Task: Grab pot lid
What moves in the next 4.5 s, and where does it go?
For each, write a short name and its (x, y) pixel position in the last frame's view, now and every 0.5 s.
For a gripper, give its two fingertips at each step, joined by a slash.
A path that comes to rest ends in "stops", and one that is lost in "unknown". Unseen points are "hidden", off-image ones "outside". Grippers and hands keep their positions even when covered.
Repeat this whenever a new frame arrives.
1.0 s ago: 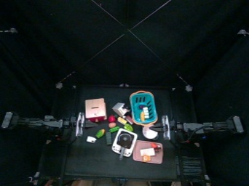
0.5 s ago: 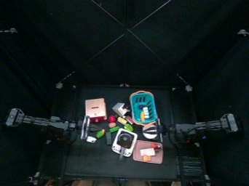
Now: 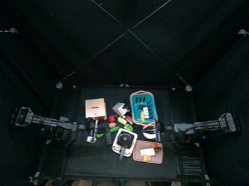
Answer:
robot's left gripper: (109, 131)/(108, 132) (121, 132)/(119, 139) (125, 133)/(123, 142) (118, 131)/(116, 140) (114, 130)/(112, 139) (108, 126)/(107, 135) (103, 125)/(103, 133) stops
robot's right gripper: (143, 130)/(143, 130) (143, 131)/(143, 131) (142, 131)/(142, 131) (133, 134)/(133, 134) (127, 140)/(127, 135) (126, 143)/(125, 135) stops

